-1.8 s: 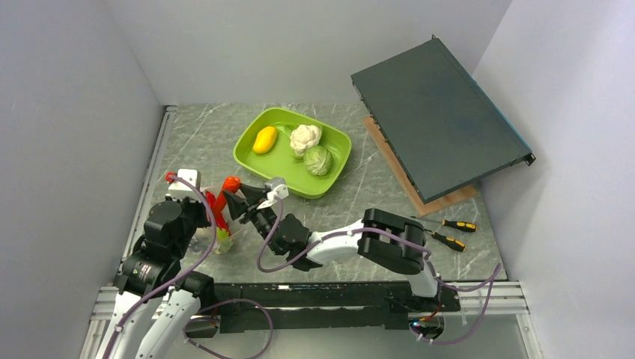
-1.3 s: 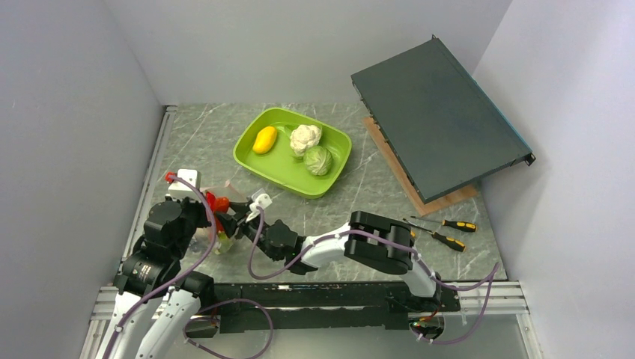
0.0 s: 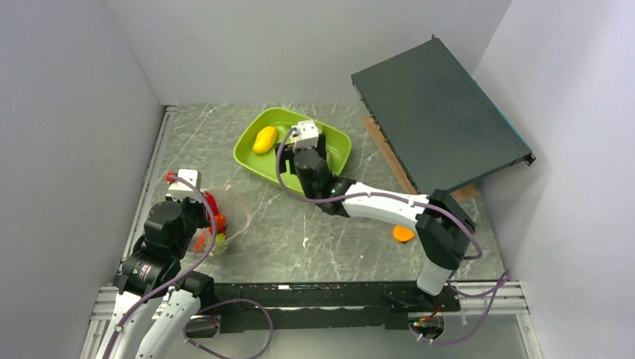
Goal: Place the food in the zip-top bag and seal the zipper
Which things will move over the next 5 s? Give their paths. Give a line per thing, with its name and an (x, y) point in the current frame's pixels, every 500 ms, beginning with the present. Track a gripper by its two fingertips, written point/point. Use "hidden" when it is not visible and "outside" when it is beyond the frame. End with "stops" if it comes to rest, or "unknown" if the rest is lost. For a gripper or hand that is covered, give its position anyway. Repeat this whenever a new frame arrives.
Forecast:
green cabbage: hidden hidden hidden hidden (259, 188) (242, 209) (223, 217) (215, 208) (213, 210) stops
robot's right gripper: (280, 151)/(307, 145) (298, 156)/(323, 149) (306, 162)/(327, 153) (313, 155)/(315, 154) (280, 164)/(285, 160) (244, 211)/(244, 205) (221, 215)/(225, 208) (210, 212)/(217, 207) (203, 218)/(215, 208) (210, 223)/(227, 208) (219, 223)/(229, 213)

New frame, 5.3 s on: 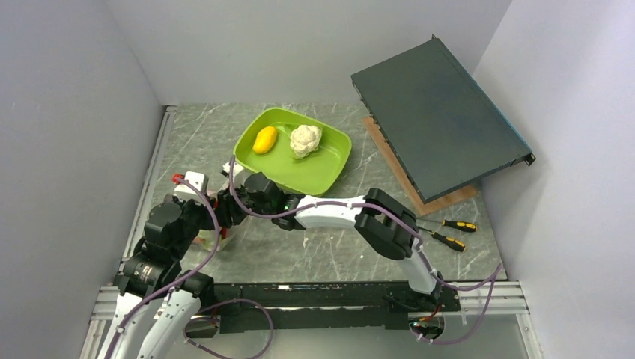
green cabbage: (209, 221) (208, 222) (212, 223) (212, 222) (213, 222) (211, 224) (205, 230) (199, 236) (199, 235) (206, 230) (212, 224)
red chili pepper: (219, 218) (218, 214) (215, 205) (215, 205) (215, 205) (212, 206) (202, 209) (192, 212) (194, 211) (205, 207) (217, 203)
orange carrot: (199, 239) hidden hidden hidden hidden hidden hidden (222, 255) (216, 252) (208, 246) (199, 241)
light green leafy vegetable: (210, 241) (207, 239) (203, 239) (203, 239) (203, 239) (206, 238) (214, 234) (222, 230) (223, 232) (222, 238) (220, 243)
robot's left gripper: (215, 198)/(215, 198) (209, 198)/(209, 198) (209, 198)/(209, 198) (209, 198)/(209, 198) (209, 198)/(209, 198) (193, 195)/(193, 195) (180, 209)/(180, 209) (172, 209)/(172, 209) (162, 191)/(162, 191) (186, 192)/(186, 192) (195, 193)/(195, 193)
robot's right gripper: (208, 221)/(214, 215) (204, 220)/(221, 205) (218, 218)/(226, 209) (228, 224)/(243, 210) (237, 218)/(255, 212) (231, 213)/(231, 213) (211, 184)/(211, 183) (211, 186)/(215, 183) (239, 140)/(254, 133) (259, 139)/(279, 136) (255, 132)/(276, 135)

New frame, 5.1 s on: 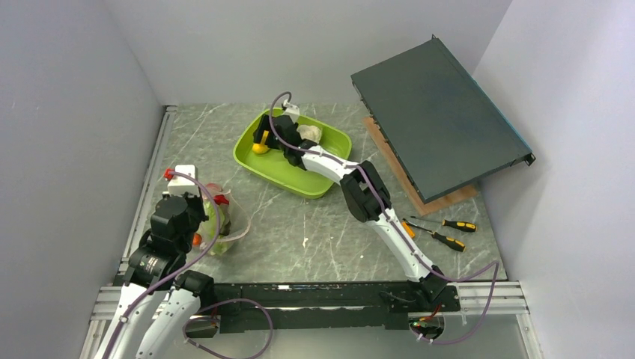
clear zip-top bag: (218, 218) (218, 218) (218, 218) (218, 218) (218, 218) (217, 217) (217, 215) (218, 215) (218, 214) (216, 209) (214, 205)
yellow mango: (263, 141) (263, 142) (274, 141) (273, 201) (249, 225) (229, 212) (224, 211) (228, 215) (228, 214) (225, 208) (222, 201)
red chili pepper: (220, 201) (220, 201) (220, 201) (220, 201) (220, 201) hidden hidden (216, 199) (214, 199) (208, 200) (201, 200)
orange carrot: (196, 239) (196, 239) (196, 239) (196, 239) (197, 239) (199, 238) (199, 237) (199, 237) (204, 238) (217, 241) (230, 244)
light green leafy vegetable: (219, 245) (219, 245) (219, 245) (219, 245) (220, 245) (222, 242) (222, 240) (222, 240) (224, 238) (231, 232) (237, 226)
robot's right gripper: (256, 134)/(276, 138) (263, 138)/(271, 140) (273, 129)/(285, 128) (265, 207)/(273, 199) (239, 225)/(245, 214) (220, 207)/(231, 199) (210, 202)/(231, 191) (229, 206)/(249, 194) (240, 211)/(257, 203) (244, 211)/(245, 210) (224, 179)/(224, 179)

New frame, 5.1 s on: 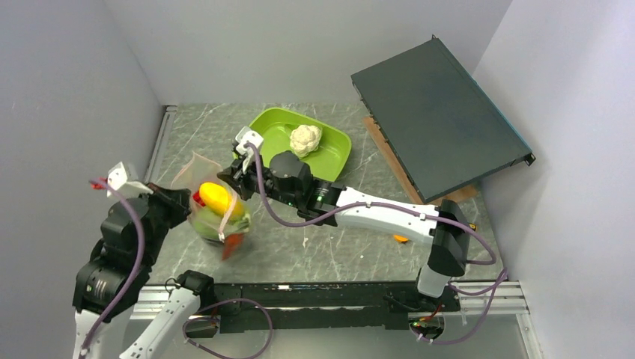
clear zip-top bag: (213, 204) (227, 214) (229, 215) (230, 211) (231, 208) (231, 208) (231, 205) (234, 201) (238, 195) (246, 204) (254, 212)
green cabbage: (209, 222) (236, 222) (242, 224) (239, 227) (237, 229) (237, 229) (238, 227) (240, 223) (243, 217) (252, 221) (260, 224)
yellow mango: (221, 200) (224, 215) (226, 216) (226, 210) (225, 206) (225, 206) (225, 204) (226, 199) (231, 193) (234, 199) (238, 206)
red chili pepper: (200, 200) hidden hidden hidden (221, 218) (221, 217) (220, 217) hidden hidden hidden (232, 224)
orange carrot: (232, 244) (257, 233) (266, 228) (266, 227) (266, 226) (266, 227) (266, 227) (267, 228) (268, 227) (278, 226) (287, 225)
light green leafy vegetable: (238, 225) (253, 217) (259, 218) (257, 211) (256, 205) (256, 205) (256, 206) (256, 207) (259, 205) (268, 207) (276, 208)
robot's left gripper: (189, 190)/(189, 190) (209, 216)/(209, 216) (213, 216)/(213, 216) (213, 216)/(213, 216) (214, 215)/(214, 215) (211, 216)/(211, 216) (209, 214)/(209, 214) (177, 196)/(201, 195) (228, 167)/(251, 192) (258, 160)/(271, 191) (268, 180)/(276, 197)
robot's right gripper: (218, 174)/(218, 174) (209, 199)/(209, 199) (218, 221)/(229, 196) (262, 262)/(266, 228) (247, 232)/(260, 204) (244, 224)/(252, 207) (244, 216)/(245, 215) (247, 206)/(247, 206) (260, 193)/(260, 192) (270, 193)/(270, 193) (278, 193)/(278, 192)

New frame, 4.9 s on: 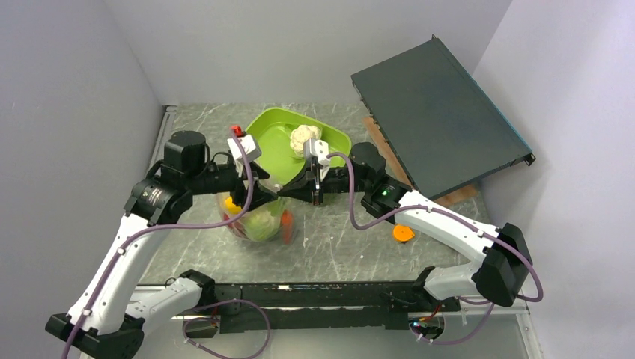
yellow mango: (237, 205) (243, 208) (248, 210) (245, 208) (242, 205) (242, 206) (241, 207) (242, 209) (244, 213) stops
red chili pepper: (232, 224) (232, 226) (232, 228) (231, 227) (230, 226) (231, 227) (231, 228) (233, 230) (235, 233) stops
robot's left gripper: (269, 177)/(277, 197) (266, 193)/(267, 195) (265, 197)/(265, 197) (263, 189)/(271, 204) (274, 179)/(279, 191) (274, 186)/(277, 193) (275, 189)/(276, 191) (273, 189)/(274, 191) (266, 197)/(266, 198) (265, 201)/(265, 202) (265, 202)/(266, 203)
robot's right gripper: (277, 192)/(277, 192) (278, 194)/(278, 194) (273, 193)/(273, 188) (271, 190)/(271, 190) (271, 193)/(271, 192) (271, 194)/(271, 194) (271, 195)/(271, 195) (270, 194)/(270, 194) (275, 195)/(275, 195) (272, 193)/(271, 185) (270, 204)/(269, 198)

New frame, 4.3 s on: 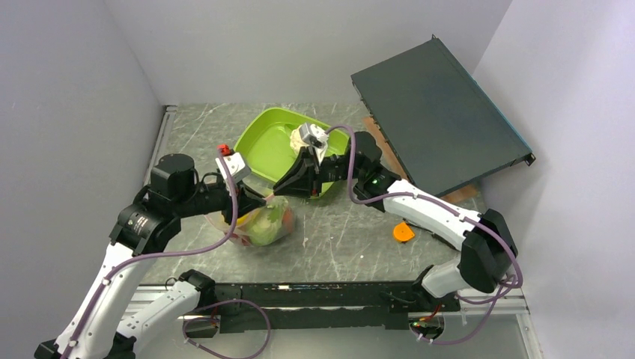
clear zip-top bag: (255, 218) (255, 219) (255, 220) (261, 213) (267, 208) (272, 209) (274, 209) (266, 215) (261, 223) (275, 218) (279, 219)
red-orange tomato: (245, 238) (246, 239) (247, 240) (254, 234) (263, 230) (270, 231) (274, 233) (268, 242) (263, 252) (273, 243) (275, 245)
green cabbage: (263, 229) (263, 230) (264, 231) (271, 221) (279, 213) (285, 214) (288, 216) (282, 226) (276, 234) (292, 230) (295, 231)
yellow mango: (245, 215) (246, 216) (247, 216) (249, 215) (253, 213) (258, 214) (260, 216) (251, 224) (245, 234) (264, 222) (267, 223)
red chili pepper: (237, 235) (238, 237) (238, 238) (247, 235) (254, 234) (260, 237) (263, 239) (258, 245) (253, 256) (261, 249) (263, 250)
orange carrot: (288, 220) (288, 221) (289, 221) hidden hidden hidden (307, 214) (305, 215) (300, 223) (312, 222) (314, 223)
light green leafy vegetable: (277, 210) (277, 212) (278, 213) (282, 203) (288, 194) (293, 192) (295, 192) (286, 198) (277, 206) (298, 199) (303, 201)
robot's left gripper: (265, 200)/(265, 202) (265, 202)/(265, 203) (265, 202)/(265, 203) (263, 197)/(264, 198) (254, 195)/(255, 196) (232, 204)/(233, 205) (225, 210)/(226, 211) (176, 195)/(208, 221) (186, 195)/(217, 218) (213, 197)/(241, 215) (231, 198)/(252, 215)
robot's right gripper: (273, 192)/(273, 188) (271, 201)/(270, 193) (268, 203)/(268, 203) (276, 189)/(276, 188) (296, 169)/(296, 169) (311, 159)/(311, 159) (305, 165)/(305, 165) (278, 181)/(278, 181) (271, 186)/(271, 186) (305, 180)/(305, 179) (317, 181)/(317, 181)

